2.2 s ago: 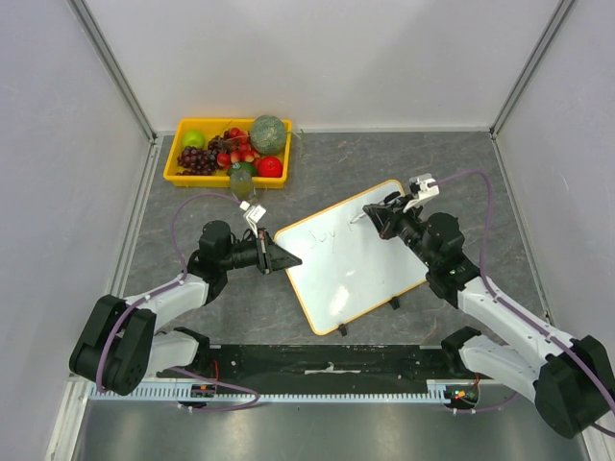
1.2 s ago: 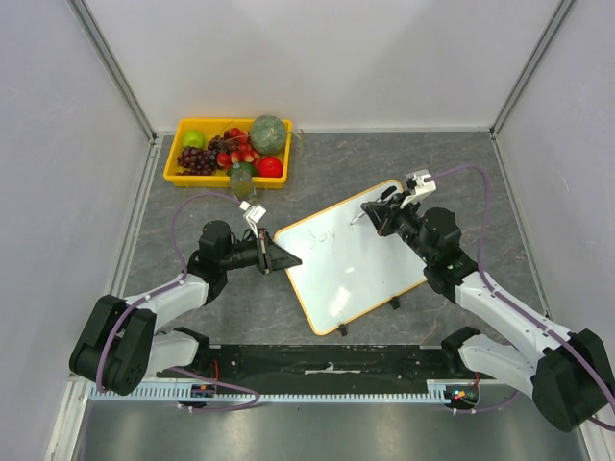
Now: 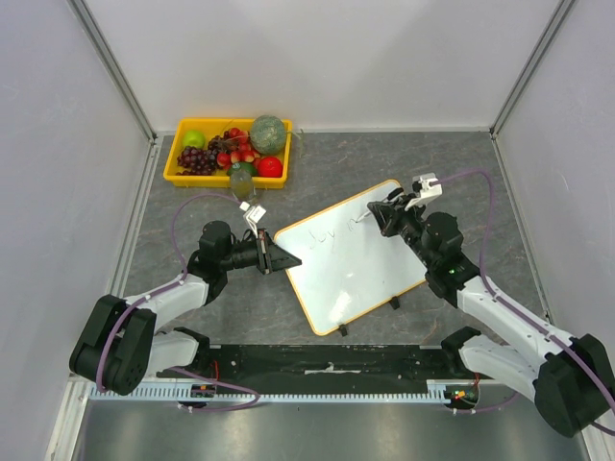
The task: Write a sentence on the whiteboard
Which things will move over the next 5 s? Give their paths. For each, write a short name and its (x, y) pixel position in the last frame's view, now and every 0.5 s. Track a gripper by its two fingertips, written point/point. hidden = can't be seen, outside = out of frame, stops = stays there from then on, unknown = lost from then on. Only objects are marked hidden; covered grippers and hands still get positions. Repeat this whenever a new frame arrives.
white marker with black cap: (380, 206) (382, 211) (386, 217) (390, 210) (392, 210) (381, 224) (371, 238) (355, 252) (343, 250) stops
robot's right gripper: (374, 203)/(374, 203) (376, 209)/(377, 208) (379, 215)/(380, 215) (383, 207)/(383, 207) (386, 207)/(387, 207) (382, 217)/(383, 217) (362, 238)/(363, 238) (345, 251)/(346, 250) (335, 249)/(336, 248) stops

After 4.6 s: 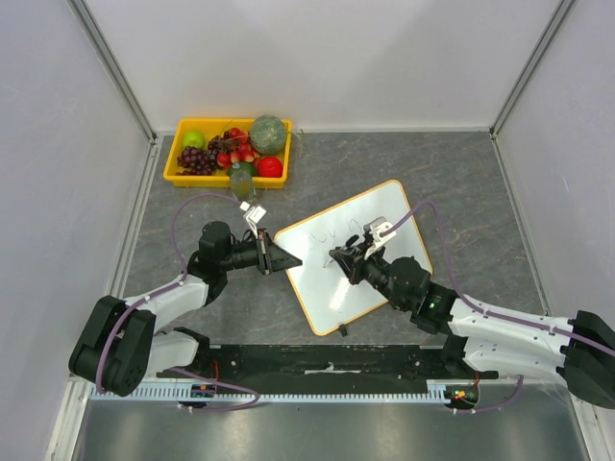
white marker with black cap: (341, 252) (341, 252) (342, 260) (342, 265) (355, 248) (370, 230) (351, 250) (343, 253) (341, 260) (339, 266) (337, 269)
robot's right gripper: (334, 249)/(335, 248) (334, 249)/(335, 249) (335, 258)/(335, 257) (334, 265)/(335, 265) (343, 250)/(344, 249) (360, 228)/(361, 228) (339, 249)/(340, 249) (335, 248)/(336, 248) (330, 250)/(331, 249) (331, 260)/(331, 259) (331, 266)/(332, 266)

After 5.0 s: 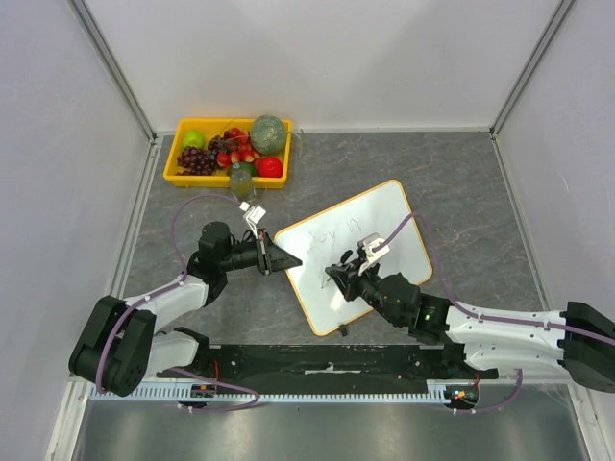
white marker with black cap: (336, 269) (335, 262) (337, 260) (337, 262) (335, 264) (341, 257) (342, 256) (344, 256) (351, 257) (352, 255) (347, 257)
robot's right gripper: (330, 266)/(331, 265) (329, 257)/(330, 257) (332, 255)/(333, 255) (332, 259)/(333, 258) (329, 261)/(329, 261) (344, 245)/(344, 245) (338, 253)/(339, 253) (334, 256)/(335, 256) (346, 253)/(347, 253) (347, 251)/(348, 251) (341, 252)/(342, 252)

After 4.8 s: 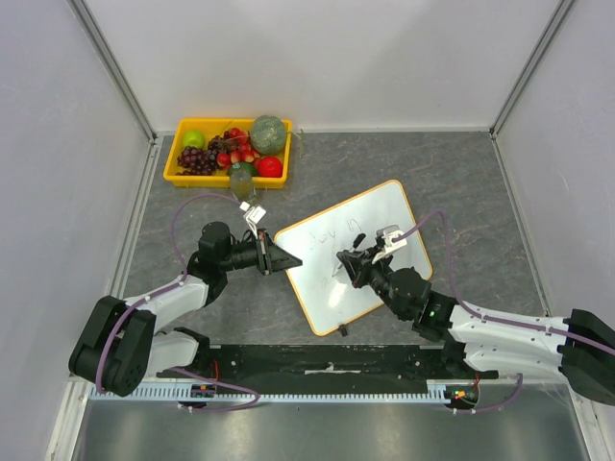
white marker with black cap: (348, 255) (345, 260) (352, 259) (356, 254) (356, 248) (350, 249) (356, 252) (359, 249) (361, 245) (354, 246) (354, 239)
robot's left gripper: (301, 262)/(301, 262) (301, 262)/(301, 262) (301, 262)/(301, 262) (302, 262)/(302, 262) (302, 262)/(302, 262) (302, 263)/(302, 263) (302, 262)/(302, 262) (302, 262)/(302, 262) (288, 265)/(299, 273) (274, 246)/(293, 256) (337, 263)/(346, 275)
robot's right gripper: (342, 251)/(343, 251) (340, 256)/(340, 255) (347, 255)/(347, 255) (351, 250)/(352, 250) (352, 243)/(352, 243) (346, 243)/(347, 243) (350, 250)/(351, 250) (355, 242)/(356, 242) (356, 241)/(357, 240) (347, 241)/(348, 241) (341, 239)/(342, 239)

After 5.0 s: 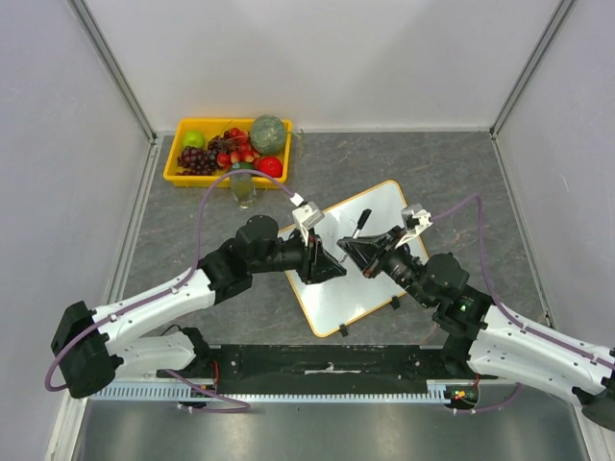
white marker with black cap: (355, 238) (342, 227) (341, 243) (342, 252) (344, 254) (345, 253) (354, 237) (368, 229) (376, 224) (367, 237) (354, 251)
robot's left gripper: (342, 265)/(346, 270) (337, 263)/(337, 263) (327, 280)/(327, 280) (325, 293)/(325, 293) (326, 293)/(326, 293) (325, 281)/(329, 298) (280, 267)/(304, 275) (295, 272)/(310, 275) (310, 270)/(310, 270) (298, 267)/(298, 267) (294, 266)/(294, 266)
robot's right gripper: (341, 239)/(342, 239) (334, 234)/(358, 218) (325, 256)/(329, 237) (329, 269)/(328, 262) (330, 275)/(329, 269) (329, 272)/(329, 270) (359, 231)/(360, 231) (366, 229)/(367, 228) (367, 228)/(369, 227) (364, 235)/(365, 234) (346, 257)/(348, 256)

